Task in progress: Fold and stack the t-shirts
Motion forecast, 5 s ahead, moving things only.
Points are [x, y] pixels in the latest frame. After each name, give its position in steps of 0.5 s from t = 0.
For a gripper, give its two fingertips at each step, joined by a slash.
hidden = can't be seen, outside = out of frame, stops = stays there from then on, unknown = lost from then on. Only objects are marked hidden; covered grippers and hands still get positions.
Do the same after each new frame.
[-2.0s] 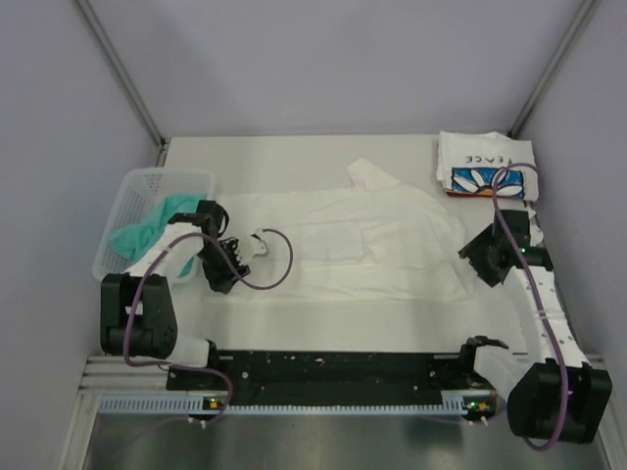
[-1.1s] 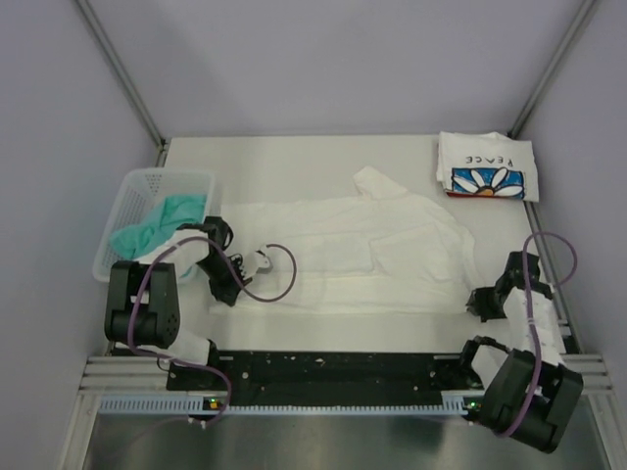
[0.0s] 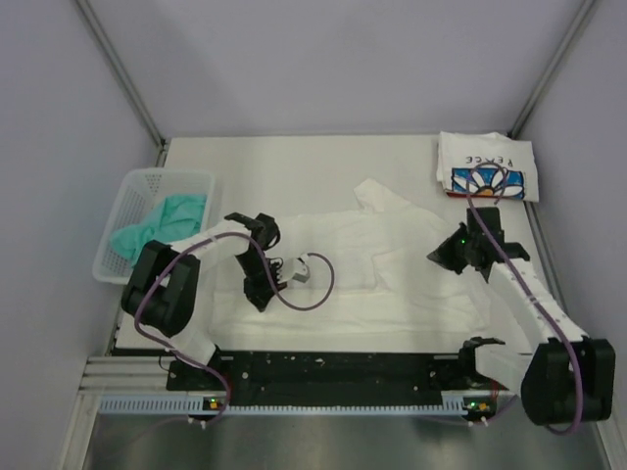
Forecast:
plain white t-shirt: [355, 269] [355, 268] [356, 266] [357, 264] [357, 264] [357, 264] [357, 264] [356, 266] [354, 277] [353, 288] [353, 290]
robot's left gripper: [263, 310]/[263, 310] [262, 304]/[262, 304] [263, 289]/[263, 289] [255, 252]/[255, 253] [241, 208]/[246, 215] [239, 199]/[248, 208] [241, 210]/[247, 216] [244, 223]/[244, 223] [242, 234]/[242, 234] [239, 256]/[239, 256] [231, 254]/[230, 261]
robot's right gripper: [432, 256]/[432, 256] [441, 277]/[442, 277] [448, 279]/[449, 279] [451, 280]/[451, 280] [435, 200]/[455, 208] [390, 169]/[411, 173] [377, 182]/[387, 183] [389, 187]/[389, 187] [430, 254]/[431, 254] [425, 297]/[430, 300] [430, 269]/[438, 275]

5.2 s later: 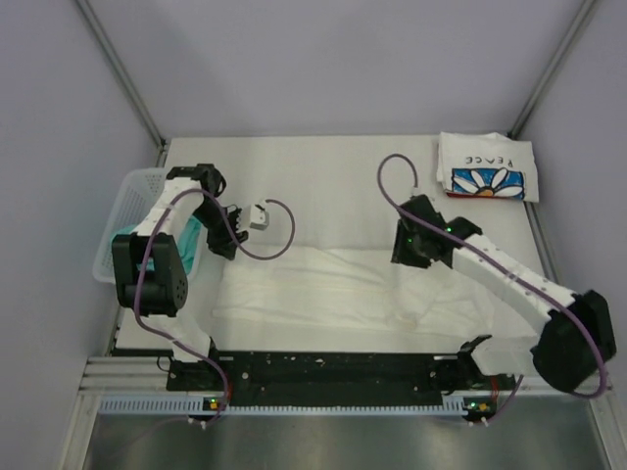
robot's left gripper: [234, 251]/[233, 259] [233, 276]/[234, 287] [233, 277]/[233, 278] [234, 278]/[234, 279] [234, 278]/[234, 278] [233, 279]/[233, 279] [233, 278]/[233, 278] stops
robot's right gripper: [394, 259]/[406, 261] [378, 280]/[391, 279] [387, 290]/[394, 290] [409, 303]/[412, 303] [404, 296]/[410, 298] [391, 296]/[399, 297] [409, 297]/[409, 297] [460, 315]/[460, 315] [471, 300]/[472, 316] [446, 248]/[470, 258] [456, 251]/[466, 255]

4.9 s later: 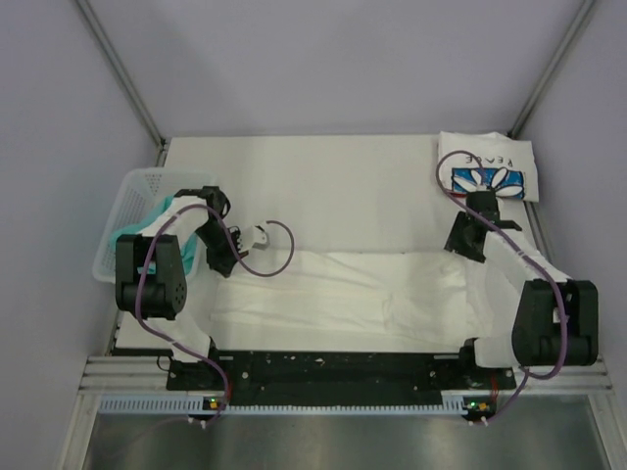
plain white t-shirt: [355, 294] [356, 294] [357, 293] [359, 291] [361, 281] [363, 271] [364, 262] stops
robot's left gripper: [228, 276]/[228, 276] [225, 285]/[225, 285] [225, 284]/[225, 285] [232, 266]/[232, 269] [240, 259]/[240, 259] [234, 248]/[235, 249] [236, 238]/[239, 243] [233, 259]/[236, 264] [241, 293]/[242, 300] [323, 285]/[320, 295] [389, 280]/[386, 295]
robot's right gripper: [453, 250]/[469, 256] [476, 257]/[477, 257] [478, 256]/[479, 256] [484, 230]/[493, 235] [453, 256]/[453, 256] [450, 217]/[454, 219] [472, 256]/[487, 271] [471, 296]/[475, 306] [467, 288]/[471, 296] [467, 289]/[467, 289] [467, 266]/[467, 267]

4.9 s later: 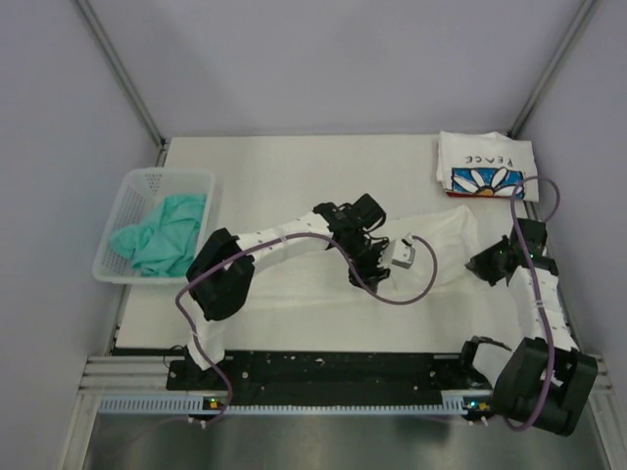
robot's left gripper: [379, 281]/[376, 294] [397, 290]/[393, 305] [403, 288]/[398, 301] [398, 286]/[397, 291] [399, 281]/[399, 281] [392, 218]/[392, 218] [393, 256]/[393, 256] [388, 280]/[388, 280] [389, 277]/[384, 290] [323, 244]/[325, 253] [286, 259]/[290, 266]
robot's right gripper: [469, 266]/[469, 266] [466, 266]/[466, 267] [465, 267]/[465, 267] [464, 270]/[464, 270] [463, 270]/[464, 271] [467, 192]/[467, 193] [453, 257]/[453, 257] [463, 279]/[463, 279] [472, 244]/[482, 255] [463, 216]/[471, 221] [461, 217]/[461, 217]

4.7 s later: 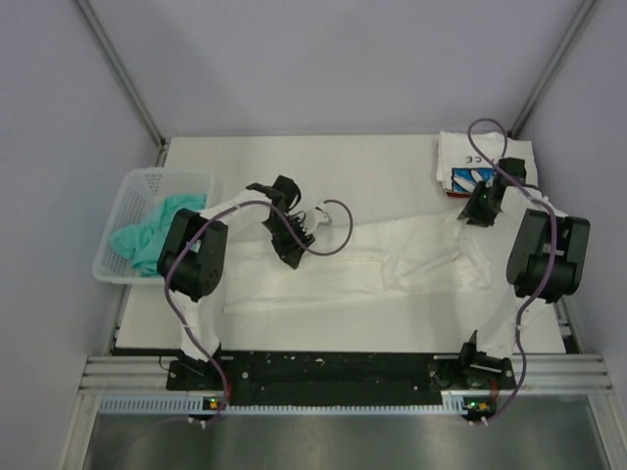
plain white t-shirt: [362, 261] [362, 260] [362, 260] [362, 260] [362, 260] [362, 261] [364, 263] [364, 265] [361, 264] [338, 262] [315, 260]
robot's left gripper: [293, 260]/[297, 267] [286, 259]/[290, 266] [286, 259]/[290, 266] [280, 251]/[284, 259] [256, 254]/[262, 261] [250, 260]/[256, 266] [250, 261]/[256, 266] [254, 255]/[258, 261] [239, 264]/[242, 268] [220, 314]/[222, 318] [227, 300]/[229, 305]
robot's right gripper: [460, 218]/[467, 222] [465, 206]/[465, 206] [467, 202]/[475, 206] [464, 263]/[472, 269] [455, 274]/[461, 280] [461, 283]/[462, 284] [470, 293]/[471, 295] [474, 233]/[474, 234] [429, 225]/[430, 225] [357, 189]/[358, 189] [362, 170]/[364, 171]

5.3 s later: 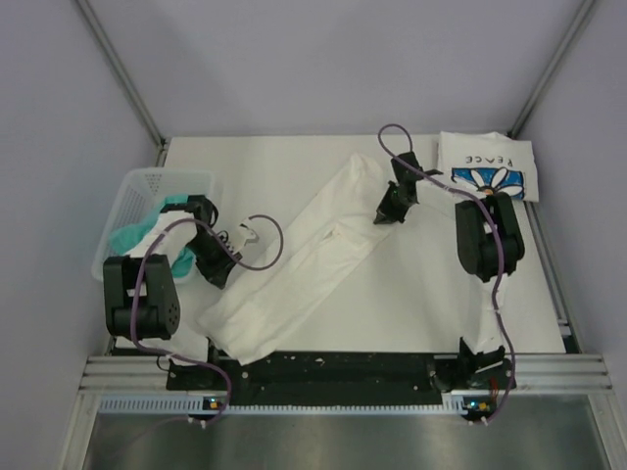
plain white t-shirt: [300, 258] [317, 245] [332, 233] [332, 233] [332, 233] [334, 228] [337, 210] [339, 201] [340, 197] stops
robot's left gripper: [221, 283]/[224, 288] [266, 318]/[265, 323] [278, 309]/[271, 326] [278, 319]/[268, 339] [277, 319]/[267, 339] [277, 325]/[277, 325] [290, 267]/[290, 267] [300, 207]/[300, 207] [301, 204]/[302, 206] [288, 190]/[294, 199] [299, 251]/[299, 265]
robot's right gripper: [376, 220]/[377, 221] [366, 166]/[367, 167] [357, 175]/[371, 174] [346, 312]/[349, 290] [352, 349]/[344, 330] [344, 338]/[344, 337] [358, 273]/[358, 273] [365, 215]/[365, 214] [369, 210]/[371, 207] [376, 199]/[384, 189] [361, 271]/[361, 256]

